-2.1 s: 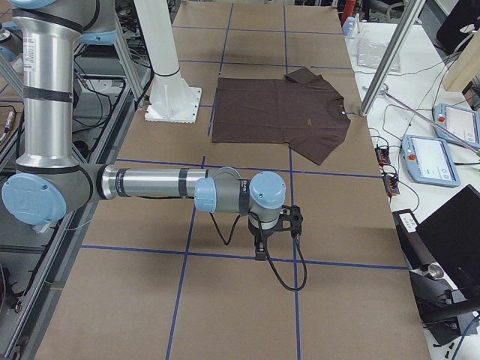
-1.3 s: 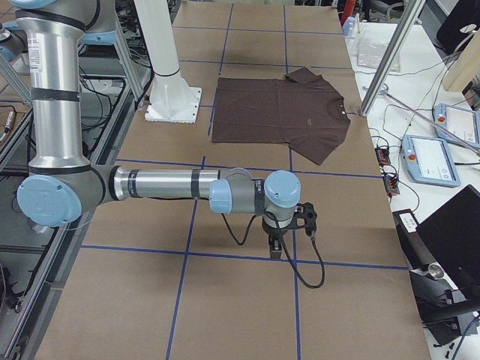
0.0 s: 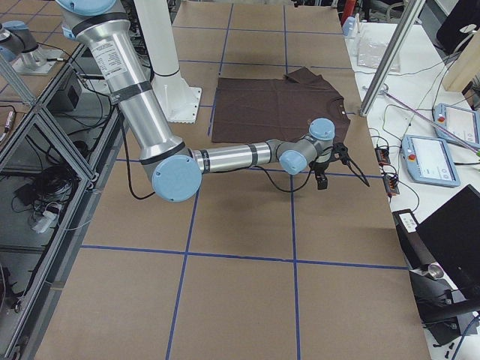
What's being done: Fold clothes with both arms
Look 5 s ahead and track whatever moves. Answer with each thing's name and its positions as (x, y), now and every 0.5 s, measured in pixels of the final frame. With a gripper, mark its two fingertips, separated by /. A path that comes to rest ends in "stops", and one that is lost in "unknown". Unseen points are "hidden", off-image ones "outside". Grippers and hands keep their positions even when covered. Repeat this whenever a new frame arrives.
robot's right gripper: (314, 170)/(320, 188) (319, 157)/(321, 173) (315, 155)/(318, 171) (316, 153)/(318, 168) (314, 154)/(317, 168) (315, 155)/(316, 166) (317, 153)/(318, 157) (318, 146)/(318, 146) (319, 129)/(319, 129) (317, 116)/(318, 116) (314, 113)/(314, 114)

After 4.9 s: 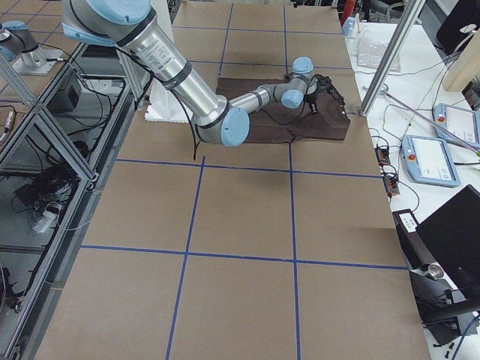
robot's left gripper: (301, 1)/(295, 8) (303, 1)/(297, 8) (308, 18)/(306, 25) (304, 45)/(305, 52) (302, 60)/(304, 68) (303, 64)/(304, 71) (304, 65)/(306, 72) (305, 68)/(306, 72) (306, 70)/(306, 70) (308, 69)/(308, 69) (314, 70)/(314, 71)
robot's right gripper: (314, 113)/(314, 114) (312, 106)/(314, 117) (307, 103)/(307, 117) (298, 121)/(300, 135) (294, 126)/(296, 141) stops

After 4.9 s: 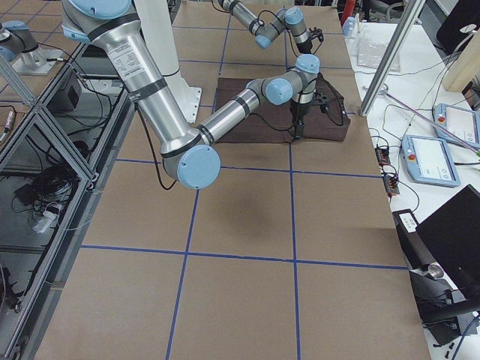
robot's left gripper: (313, 69)/(313, 69) (313, 81)/(313, 81) (309, 86)/(311, 89) (298, 78)/(300, 85) (281, 60)/(280, 66) (275, 52)/(273, 58) stops
robot's right gripper: (294, 124)/(296, 139) (293, 122)/(295, 137) (293, 124)/(295, 139) (286, 125)/(288, 140) (261, 123)/(259, 138) (234, 134)/(231, 149) (220, 131)/(216, 143) (217, 131)/(212, 144) (215, 134)/(211, 147) (214, 136)/(211, 147) (213, 140)/(212, 144)

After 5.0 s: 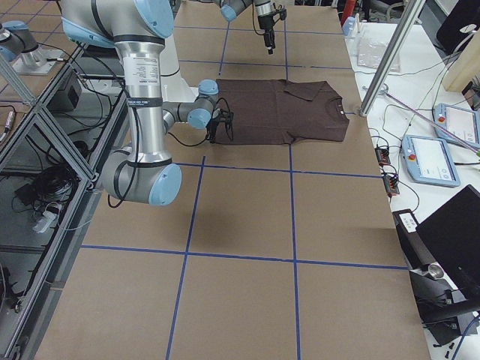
robot's left gripper: (273, 50)/(271, 55) (274, 50)/(271, 55) (261, 54)/(262, 59) (225, 73)/(230, 79) (219, 75)/(224, 83) (219, 75)/(225, 82) (218, 75)/(223, 83) (213, 78)/(218, 85) stops
robot's right gripper: (213, 140)/(212, 144) (213, 138)/(213, 139) (217, 131)/(217, 132) (221, 125)/(221, 126) stops

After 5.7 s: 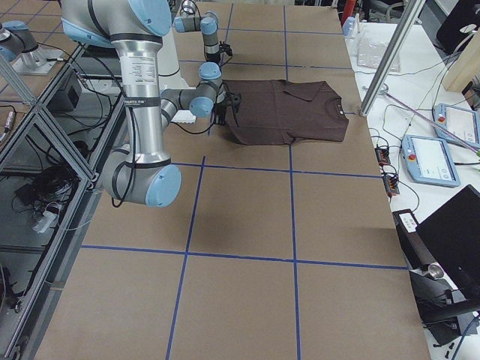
dark brown t-shirt: (281, 111) (274, 109) (267, 108) (260, 107) (257, 107) (263, 109) (269, 108) (275, 108) (278, 108) (280, 109) (282, 109)
robot's left gripper: (217, 81)/(217, 81) (218, 77)/(218, 77) (214, 68)/(214, 68) (200, 56)/(200, 56) (198, 54)/(198, 55) (216, 53)/(216, 54) (238, 55)/(238, 56) (262, 56)/(262, 56) (278, 61)/(279, 61) (287, 64)/(287, 64) (293, 70)/(293, 70)
robot's right gripper: (223, 125)/(223, 125) (223, 122)/(223, 123) (211, 112)/(211, 112) (193, 105)/(193, 105) (195, 105)/(195, 105) (219, 103)/(219, 103) (244, 109)/(244, 110) (265, 110)/(264, 110) (285, 118)/(285, 118) (298, 124)/(298, 124) (307, 123)/(307, 124)

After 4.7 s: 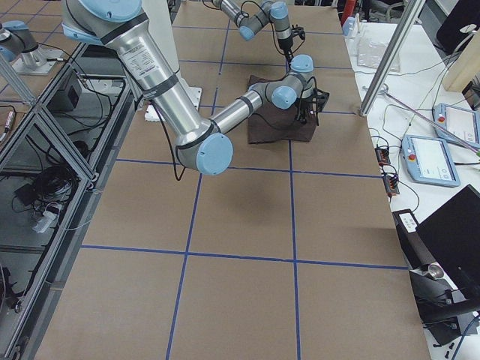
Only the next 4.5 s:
robot's left gripper: (290, 67)/(290, 67) (294, 71)/(294, 71) (295, 72)/(295, 72) stops
robot's right gripper: (303, 123)/(303, 123) (310, 124)/(309, 124) (311, 125)/(311, 126) (310, 127)/(310, 127) (311, 122)/(308, 131) (298, 123)/(292, 139) (267, 123)/(262, 138) (264, 130)/(259, 144) (263, 135)/(259, 145) (261, 140)/(261, 141)

